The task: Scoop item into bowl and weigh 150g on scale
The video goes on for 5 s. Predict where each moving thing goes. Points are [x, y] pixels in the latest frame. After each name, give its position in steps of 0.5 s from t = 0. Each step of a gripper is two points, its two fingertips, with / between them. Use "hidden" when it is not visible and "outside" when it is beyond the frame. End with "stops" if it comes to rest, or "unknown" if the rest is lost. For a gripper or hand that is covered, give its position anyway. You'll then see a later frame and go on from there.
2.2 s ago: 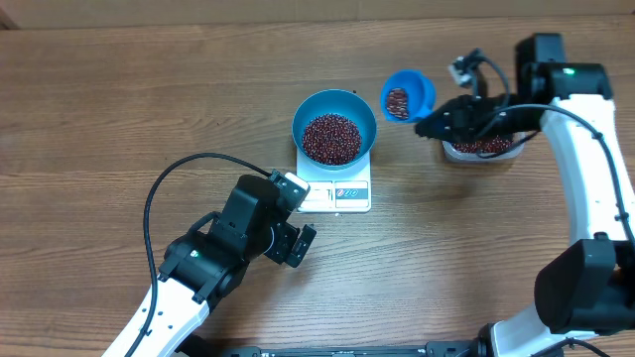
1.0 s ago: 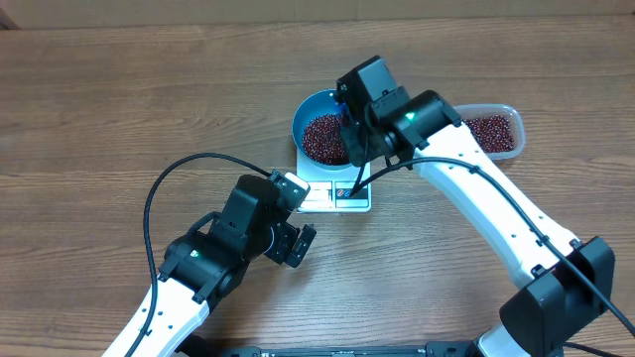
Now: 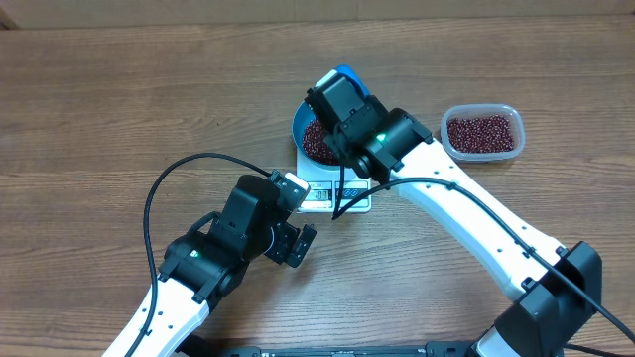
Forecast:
blue scoop: [345, 89] [402, 80] [459, 71] [483, 90] [499, 121] [496, 125] [489, 126] [481, 128] [475, 129] [471, 129] [471, 125]
robot's right gripper: [361, 123]/[361, 123] [362, 121]/[362, 121] [463, 108]/[463, 108] [478, 120]/[478, 120] [485, 143]/[485, 143] [487, 141]/[487, 141] [480, 144]/[480, 144] [470, 150]/[470, 150] [464, 152]/[464, 152] [450, 159]/[450, 159] [461, 143]/[461, 143]

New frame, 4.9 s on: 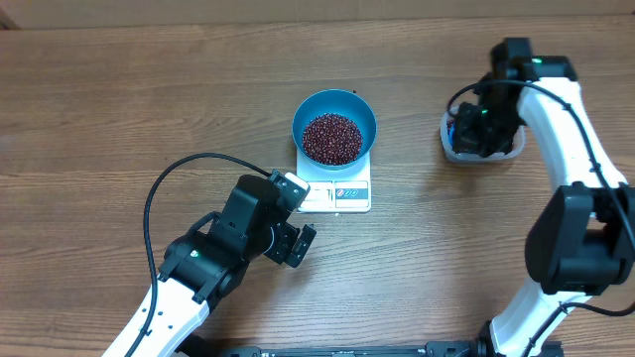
blue scoop: [467, 130] [483, 113] [490, 124] [496, 130] [500, 134] [499, 134] [499, 132] [488, 123] [489, 117] [493, 120] [492, 126]
robot's right gripper: [458, 148]/[458, 148] [484, 124]/[484, 124] [486, 127]/[486, 127] [499, 131]/[499, 131] [505, 136]/[505, 136] [509, 141]/[509, 141] [508, 140]/[508, 140] [495, 124]/[495, 124] [491, 136]/[491, 136] [493, 138]/[493, 138] [497, 140]/[497, 140]

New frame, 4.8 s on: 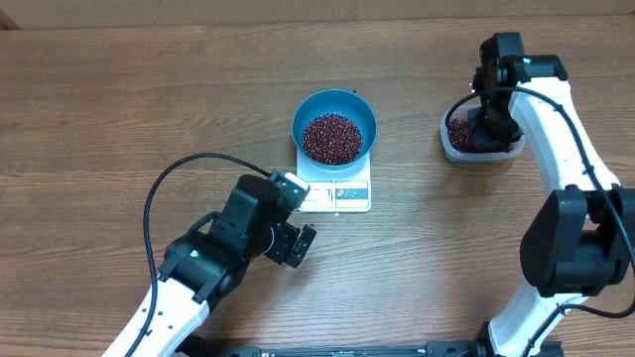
blue scoop: [493, 125] [491, 127] [476, 127] [473, 126] [476, 123] [479, 119] [481, 116] [443, 112] [385, 107] [364, 111] [357, 104]
robot's right gripper: [497, 140]/[497, 140] [493, 143]/[493, 143] [469, 146]/[469, 146] [462, 150]/[462, 150] [468, 146]/[468, 146] [488, 140]/[488, 140] [491, 138]/[491, 138] [465, 120]/[465, 120] [397, 124]/[397, 124] [376, 130]/[376, 130] [370, 125]/[370, 125]

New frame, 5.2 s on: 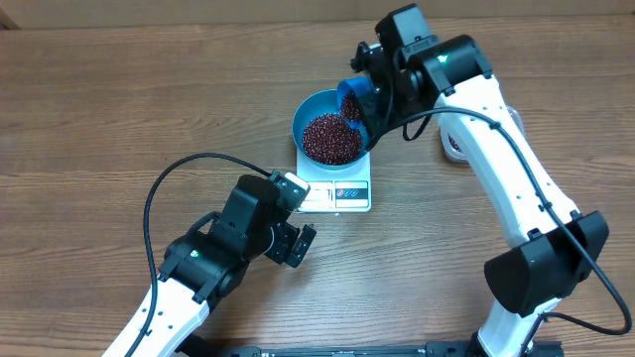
blue scoop: [355, 100] [350, 98] [350, 98] [349, 99] [348, 99] [347, 99] [347, 99] [344, 98] stops

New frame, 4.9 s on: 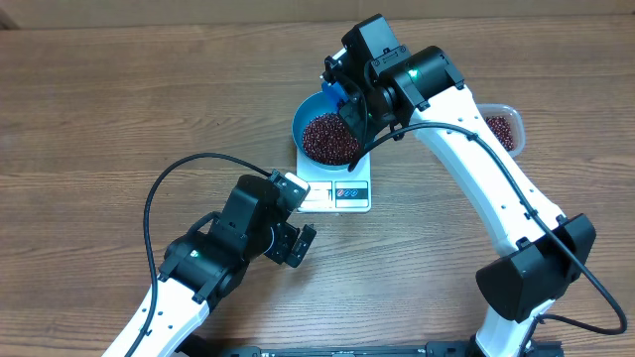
blue scoop: [341, 96] [342, 96] [346, 96] [342, 97] [343, 97] [344, 96] [347, 95] [349, 95] [349, 95] [351, 94] [355, 92]
robot's right gripper: [360, 118]/[360, 118] [361, 117]/[361, 117] [365, 117]/[365, 117] [361, 120]/[361, 120] [361, 120]/[361, 120] [364, 118]/[364, 118] [367, 114]/[367, 114] [367, 115]/[367, 115] [367, 115]/[367, 115] [371, 113]/[371, 113] [375, 110]/[375, 110]

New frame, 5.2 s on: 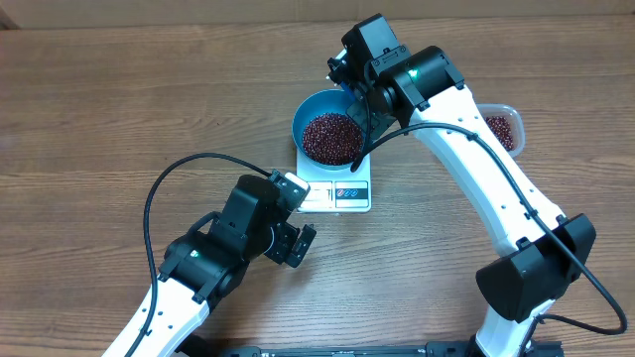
blue scoop: [357, 91] [363, 84] [462, 77] [520, 98] [513, 117] [501, 128] [493, 128] [483, 128] [473, 128] stops
robot's right gripper: [375, 110]/[375, 110] [374, 110]/[374, 110] [474, 96]/[474, 96] [509, 126]/[509, 126] [502, 135]/[502, 135] [489, 141]/[489, 141] [481, 142]/[481, 142] [471, 146]/[471, 146] [463, 151]/[463, 151] [458, 149]/[458, 149] [457, 146]/[457, 146]

